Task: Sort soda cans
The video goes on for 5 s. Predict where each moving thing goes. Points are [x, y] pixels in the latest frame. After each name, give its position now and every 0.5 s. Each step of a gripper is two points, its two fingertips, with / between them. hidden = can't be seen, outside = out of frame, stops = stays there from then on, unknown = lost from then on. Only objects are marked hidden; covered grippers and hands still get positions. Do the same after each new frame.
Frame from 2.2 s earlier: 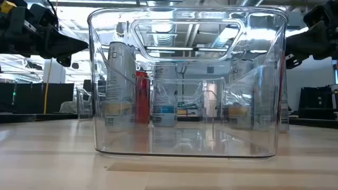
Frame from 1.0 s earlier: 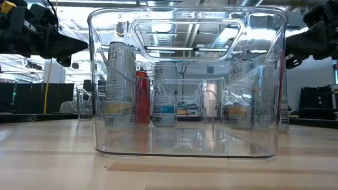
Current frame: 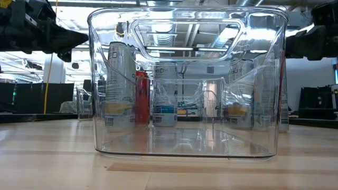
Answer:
robot's left gripper: [87, 43]/[87, 43] [96, 36]/[95, 34] [116, 28]/[117, 22] [123, 21]/[121, 16] [131, 28]/[127, 25] [131, 51]/[129, 50] [132, 47]/[132, 42] [147, 29]/[143, 18] [161, 40]/[159, 27] [167, 58]/[164, 46] [167, 68]/[166, 59]
robot's right gripper: [276, 44]/[275, 45] [275, 8]/[274, 9] [274, 6]/[274, 7] [269, 20]/[269, 21] [264, 15]/[265, 22] [259, 13]/[269, 20] [248, 19]/[256, 26] [242, 14]/[244, 28] [247, 3]/[243, 20] [245, 15]/[243, 30] [245, 16]/[243, 30]

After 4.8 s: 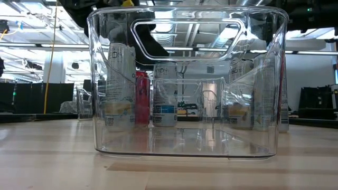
white can with blue band: [165, 94] [165, 94] [166, 94] [166, 94] [155, 83] [143, 72] hidden hidden hidden hidden hidden
robot's left gripper: [167, 66]/[166, 56] [167, 69]/[166, 60] [166, 69]/[166, 62] [166, 68]/[167, 63] [160, 42]/[164, 36] [146, 34]/[152, 30] [137, 60]/[144, 57] [135, 79]/[142, 76] [135, 79]/[144, 77] [138, 57]/[145, 53] [148, 45]/[150, 36]
robot's right gripper: [245, 16]/[243, 30] [244, 16]/[243, 31] [245, 12]/[243, 27] [245, 13]/[243, 28] [244, 17]/[243, 31] [244, 21]/[243, 35] [245, 26]/[243, 39] [243, 25]/[243, 38] [243, 24]/[243, 37] [240, 28]/[242, 41] [253, 43]/[256, 53]

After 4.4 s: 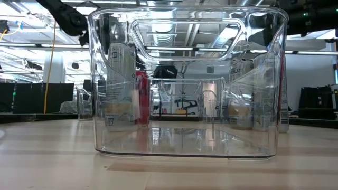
white can with blue band: [265, 93] [264, 93] [263, 93] [263, 93] [264, 93] [265, 93] [266, 93] [266, 93] [270, 89] [259, 64] [229, 35]
white can with yellow band: [241, 94] [241, 94] [240, 94] [239, 94] [238, 94] [238, 94] [238, 94] [238, 94] [238, 94] [233, 94] [228, 94]
robot's left gripper: [136, 65]/[145, 61] [147, 46]/[149, 37] [150, 43]/[151, 36] [148, 47]/[150, 40] [147, 50]/[148, 43] [148, 49]/[149, 41] [149, 48]/[150, 40] [149, 48]/[151, 40] [149, 47]/[152, 39] [146, 50]/[149, 42] [126, 34]/[127, 24]
robot's right gripper: [242, 26]/[243, 39] [246, 38]/[250, 48] [267, 54]/[264, 63] [257, 67]/[259, 72] [268, 59]/[272, 65] [289, 61]/[280, 63] [279, 66]/[268, 68] [275, 74]/[263, 75] [269, 72]/[263, 75] [262, 27]/[259, 35] [232, 5]/[231, 13]

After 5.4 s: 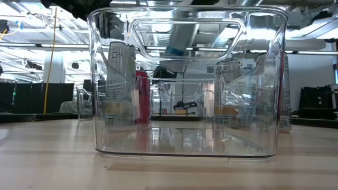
white can with blue band: [182, 36] [158, 56] [141, 72] [139, 83] [139, 91] [139, 92] hidden hidden hidden hidden hidden
robot's left gripper: [126, 37]/[127, 27] [115, 49]/[117, 43] [116, 64]/[117, 61] [122, 77]/[125, 76] [127, 83]/[131, 82] [127, 82]/[132, 80] [127, 83]/[132, 81] [126, 79]/[131, 75] [115, 50]/[116, 40] [99, 20]/[90, 3] [59, 23]/outside
robot's right gripper: [184, 16]/[185, 19] [156, 36]/[160, 38] [145, 51]/[149, 53] [145, 61]/[149, 62] [144, 76]/[147, 77] [141, 73]/[144, 75] [139, 71]/[143, 73] [142, 55]/[147, 57] [163, 24]/[167, 31] [174, 23]/[175, 34] outside/[180, 16]

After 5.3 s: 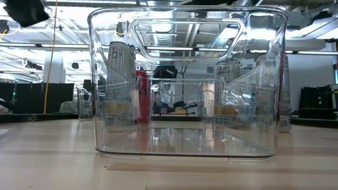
robot's left gripper: [26, 17]/outside outside outside outside outside outside outside outside outside outside [45, 36]/[40, 29]
robot's right gripper: outside/[175, 9] [169, 2]/[170, 19] outside/[170, 17] [172, 5]/[172, 22] [172, 5]/[172, 22] [172, 5]/[172, 22] [174, 5]/[172, 23] [174, 6]/[173, 23] [174, 6]/[173, 24] [173, 7]/[173, 24] [178, 6]/[176, 25]

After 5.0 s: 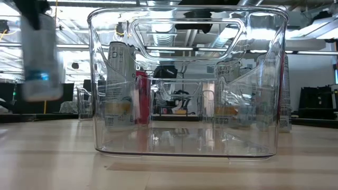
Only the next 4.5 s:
white can with blue band: [41, 58] [96, 56] [116, 66] hidden hidden hidden hidden hidden hidden hidden
robot's left gripper: [45, 36]/[40, 29] [92, 42]/[96, 38] [117, 61]/[121, 59] [117, 75]/[122, 74] [117, 75]/[122, 74] [116, 81]/[121, 81] [118, 81]/[124, 81] [106, 64]/[113, 65] [108, 38]/[114, 32] [102, 45]/[107, 38]
robot's right gripper: [178, 6]/[176, 25] [177, 6]/[176, 26] [186, 10]/[182, 30] [186, 18]/[185, 35] [184, 21]/[184, 37] [183, 31]/[188, 42] [184, 32]/[189, 44] [197, 37]/[203, 46] [224, 49]/[232, 52] [234, 65]/[238, 67]

